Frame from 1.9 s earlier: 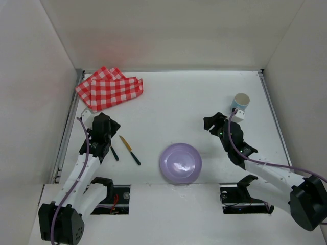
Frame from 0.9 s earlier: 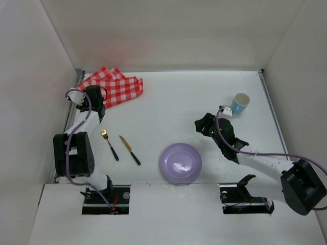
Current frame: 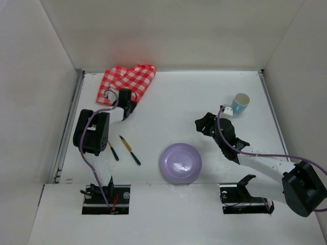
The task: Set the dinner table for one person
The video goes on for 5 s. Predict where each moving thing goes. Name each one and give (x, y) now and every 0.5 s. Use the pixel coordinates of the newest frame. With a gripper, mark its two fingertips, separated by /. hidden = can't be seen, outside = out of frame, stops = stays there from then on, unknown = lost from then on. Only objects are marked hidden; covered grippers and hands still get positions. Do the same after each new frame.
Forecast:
red checkered cloth: (126, 85) (163, 94) (166, 95) (163, 97) (163, 97) (162, 100) (163, 105) (169, 109) (174, 109) (177, 109) (176, 112)
robot's left gripper: (133, 106)/(133, 105) (169, 119)/(171, 117) (161, 116)/(164, 111) (130, 131)/(134, 127) (131, 131)/(134, 126) (132, 131)/(136, 125) (134, 124)/(138, 118) (140, 128)/(144, 122) (147, 124)/(148, 123) (137, 127)/(138, 126) (133, 127)/(136, 123)
robot's right gripper: (196, 121)/(203, 123) (197, 120)/(204, 122) (196, 122)/(197, 122) (156, 103)/(167, 101) (149, 99)/(158, 94) (155, 93)/(155, 93) (185, 93)/(185, 93) (202, 106)/(202, 106) (203, 103)/(203, 103) (217, 125)/(217, 126) (219, 128)/(224, 132)

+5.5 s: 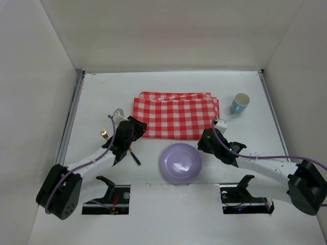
purple plate: (181, 163) (181, 163) (181, 163) (181, 163) (177, 157) (174, 129) (172, 112) stops
robot's left gripper: (142, 127)/(146, 124) (155, 134)/(159, 132) (142, 134)/(145, 132) (140, 127)/(144, 124) (139, 126)/(144, 123) (133, 126)/(138, 122) (133, 127)/(138, 123) (134, 128)/(139, 124) (135, 128)/(140, 124) stops
robot's right gripper: (199, 143)/(205, 144) (205, 134)/(212, 138) (199, 129)/(205, 133) (191, 142)/(201, 144) (197, 155)/(197, 155) (194, 129)/(194, 129) (190, 112)/(190, 112) (186, 112)/(191, 114) (228, 98)/(231, 100) (233, 109)/(241, 113) (238, 108)/(241, 110)

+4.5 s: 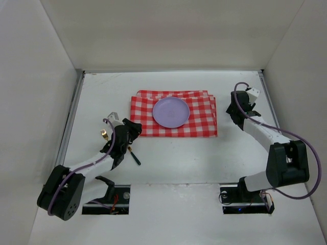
robot's left gripper: (135, 128)/(140, 124) (137, 129)/(142, 125) (138, 129)/(143, 125) (140, 129)/(145, 126) (140, 129)/(145, 126) (140, 129)/(145, 126) (140, 130)/(145, 126) (139, 130)/(144, 127) (132, 131)/(138, 128) (114, 129)/(120, 125) (109, 127)/(115, 122)
robot's right gripper: (234, 109)/(242, 113) (238, 108)/(242, 110) (240, 105)/(241, 106) (211, 84)/(213, 84) (199, 93)/(200, 93) (199, 93)/(201, 93) (199, 95)/(201, 95) (194, 94)/(204, 95) (197, 104)/(200, 104) (141, 149)/(146, 147) (134, 157)/(139, 154)

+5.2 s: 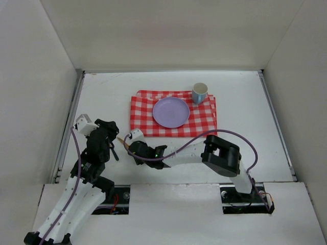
red checkered cloth: (173, 114) (177, 113) (180, 113) (174, 114) stops
gold knife with dark handle: (130, 150) (150, 135) (170, 119) (181, 117) (195, 117) stops
gold fork with dark handle: (110, 145) (110, 145) (110, 145) (110, 145) (110, 145) (110, 145) (110, 145) (110, 145) (110, 145) (115, 138) (136, 118)
robot's left gripper: (108, 127)/(113, 122) (108, 124)/(113, 120) (127, 128)/(132, 125) (128, 126)/(133, 122) (129, 130)/(135, 126) (129, 130)/(135, 126) (122, 136)/(127, 133) (106, 151)/(112, 147) (109, 153)/(114, 148) (112, 148)/(114, 146) (140, 121)/(143, 121)
robot's right gripper: (136, 156)/(139, 154) (145, 154)/(146, 154) (179, 128)/(180, 128) (187, 121)/(188, 121) (197, 124)/(197, 124) (196, 123)/(196, 123) (198, 117)/(202, 117) (198, 122)/(199, 122) (192, 122)/(195, 122) (192, 122)/(196, 122) (194, 120)/(200, 121)

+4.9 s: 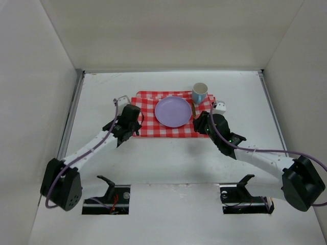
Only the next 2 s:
gold fork with dark handle: (133, 119) (147, 114) (148, 115) stops
robot's left gripper: (134, 124)/(136, 123) (146, 119)/(148, 119) (147, 121)/(149, 121) (149, 120)/(151, 120) (144, 120)/(151, 119)

